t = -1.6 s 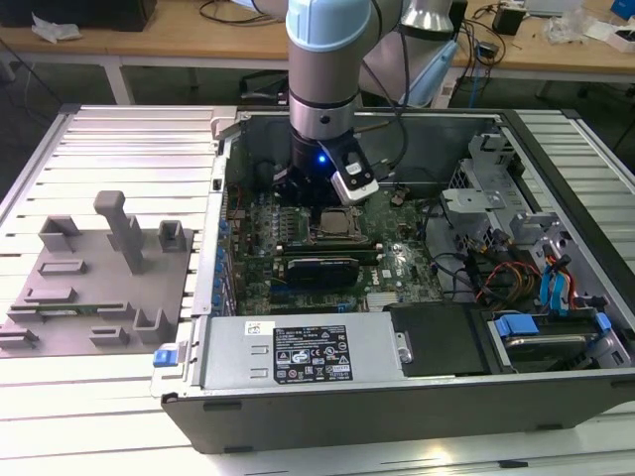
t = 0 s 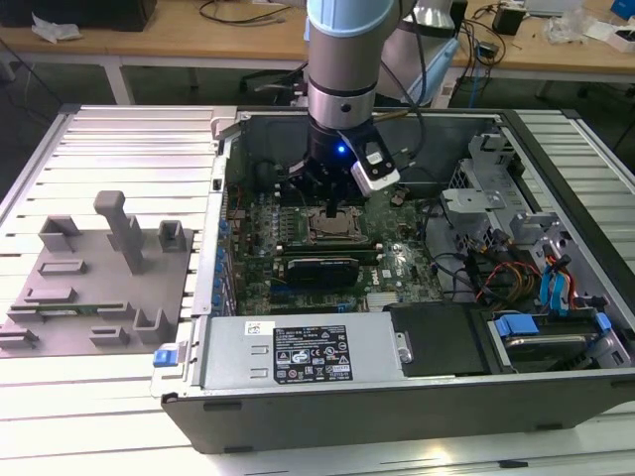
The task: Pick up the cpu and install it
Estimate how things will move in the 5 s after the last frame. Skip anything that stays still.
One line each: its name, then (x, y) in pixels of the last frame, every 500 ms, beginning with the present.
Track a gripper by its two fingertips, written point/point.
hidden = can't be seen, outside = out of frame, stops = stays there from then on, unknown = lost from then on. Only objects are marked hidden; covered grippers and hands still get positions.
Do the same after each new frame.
gripper: (332, 215)/(331, 215) (334, 212)/(334, 212) (334, 212)/(334, 212) (334, 212)/(333, 212) (334, 212)/(333, 212) (334, 209)/(334, 209) (335, 205)/(334, 205) (335, 205)/(334, 205) (334, 205)/(333, 205) (328, 205)/(328, 205) (320, 206)/(320, 206)

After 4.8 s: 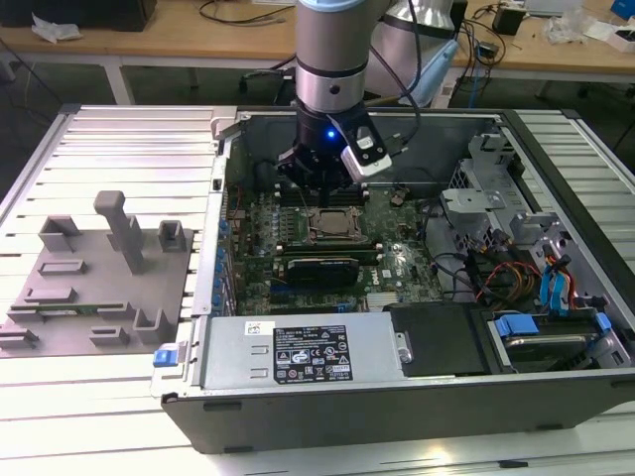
gripper: (324, 205)/(323, 205) (315, 206)/(315, 206) (314, 205)/(314, 205) (314, 200)/(314, 200) (314, 199)/(314, 199) (314, 198)/(314, 198) (314, 198)/(314, 198) (314, 198)/(314, 198) (313, 198)/(313, 198) (304, 198)/(303, 198) (295, 198)/(295, 198)

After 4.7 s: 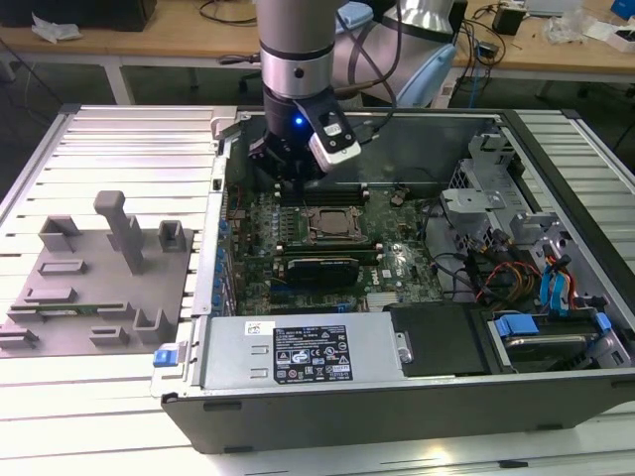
gripper: (299, 198)/(299, 198) (292, 198)/(292, 198) (290, 197)/(289, 197) (289, 194)/(289, 194) (289, 192)/(289, 192) (289, 188)/(289, 188) (289, 186)/(288, 186) stops

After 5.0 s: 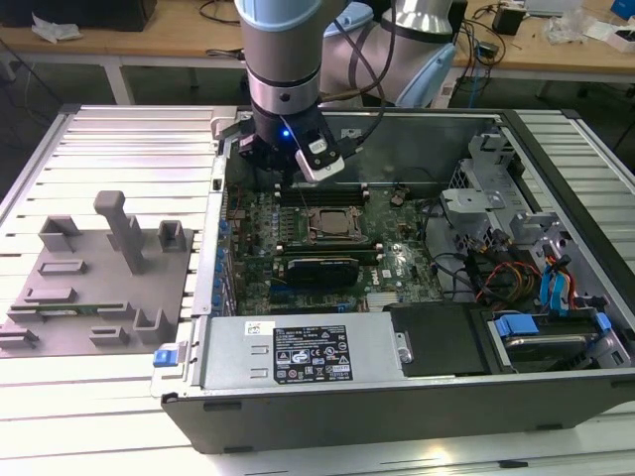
metal CPU socket lever: (302, 195) (306, 194) (311, 194) (318, 196) (326, 198) (328, 198) stops
gripper: (289, 182)/(289, 182) (299, 183)/(299, 183) (309, 183)/(309, 183) (316, 183)/(316, 183) (317, 186)/(317, 186) (320, 188)/(320, 188) (324, 193)/(324, 193) (328, 197)/(328, 197) stops

